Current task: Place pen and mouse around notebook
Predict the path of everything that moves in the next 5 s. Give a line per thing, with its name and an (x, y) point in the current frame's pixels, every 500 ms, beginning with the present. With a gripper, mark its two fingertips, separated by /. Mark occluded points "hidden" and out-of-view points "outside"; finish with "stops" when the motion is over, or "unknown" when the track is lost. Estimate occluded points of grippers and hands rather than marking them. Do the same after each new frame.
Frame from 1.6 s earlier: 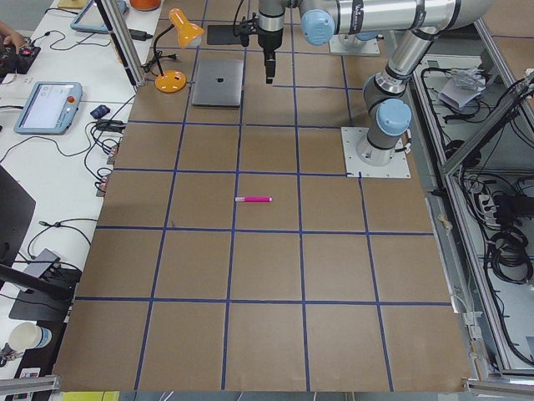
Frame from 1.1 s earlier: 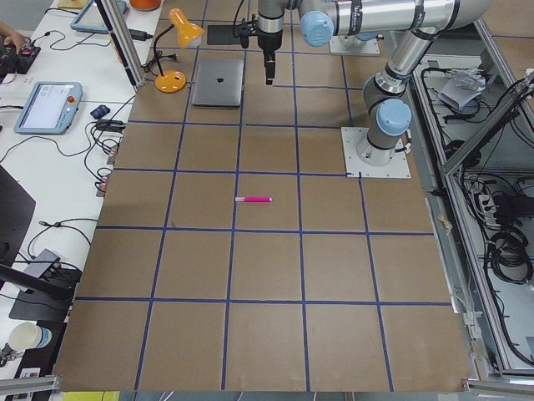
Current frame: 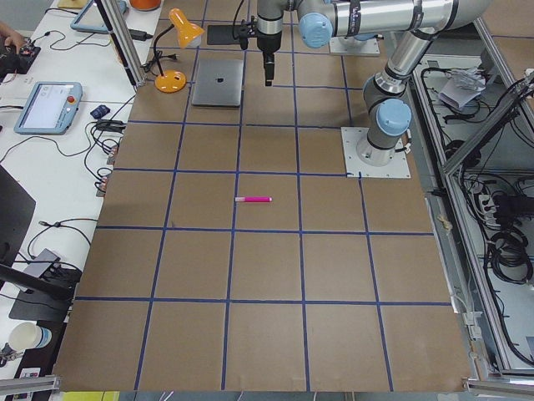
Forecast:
white computer mouse: hidden hidden hidden hidden hidden hidden (274, 9) (274, 9) (266, 8) (246, 5) (227, 3)
robot's left gripper: (268, 87)/(267, 70) (268, 87)/(267, 71) (269, 87)/(267, 71) (269, 87)/(267, 71) (268, 91)/(266, 75) (266, 110)/(264, 92) (268, 134)/(266, 115) (273, 167)/(268, 146) (265, 197)/(262, 176) (258, 209)/(257, 188) (253, 201)/(252, 181)
robot's right gripper: outside outside outside outside outside (275, 9)/(275, 0) (274, 14)/(274, 5) (274, 15)/(274, 7) (273, 14)/(274, 8) (260, 3)/outside (229, 8)/(228, 1)

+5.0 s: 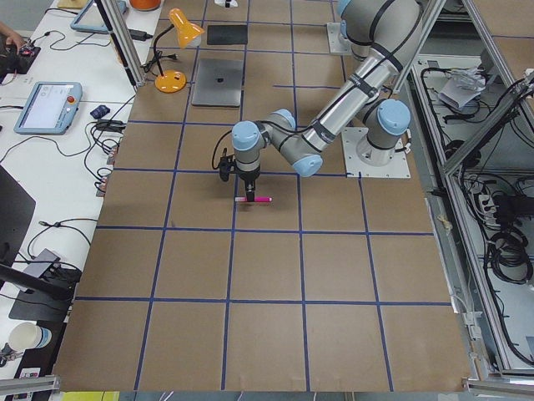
pink pen: (254, 200) (254, 200) (254, 200) (254, 200) (252, 198) (250, 196) (247, 194) (237, 166) (237, 136) (242, 117) (248, 103)
white computer mouse: (226, 3) (224, 18) (223, 29) stops
robot's left gripper: (252, 201)/(252, 181) (249, 202)/(250, 182) (250, 203)/(250, 186) (252, 205)/(252, 192) (252, 204)/(252, 195) (251, 202)/(251, 198) (246, 196)/(245, 192) (236, 165)/(234, 162) (239, 133)/(236, 130) (248, 106)/(245, 104) (258, 91)/(255, 90)
robot's right gripper: (228, 8)/(227, 2) (222, 30)/(221, 23) (225, 36)/(224, 29) (226, 37)/(226, 28) (228, 21)/(229, 11) (237, 5)/outside outside outside outside stops

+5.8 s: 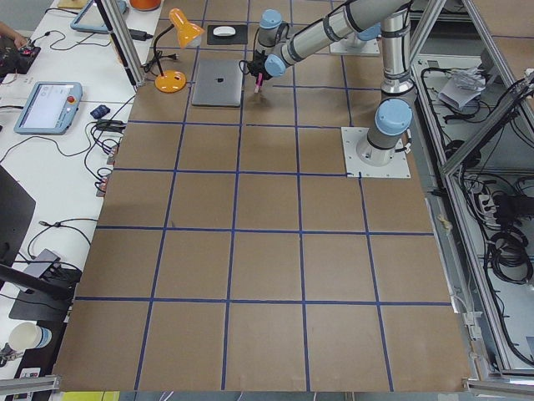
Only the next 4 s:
robot's left gripper: (261, 85)/(257, 84) (263, 84)/(259, 82) (267, 82)/(252, 75) (261, 90)/(247, 79) (255, 102)/(244, 89) (252, 110)/(246, 95) (257, 104)/(256, 89) (269, 83)/(271, 67) (270, 86)/(272, 68)

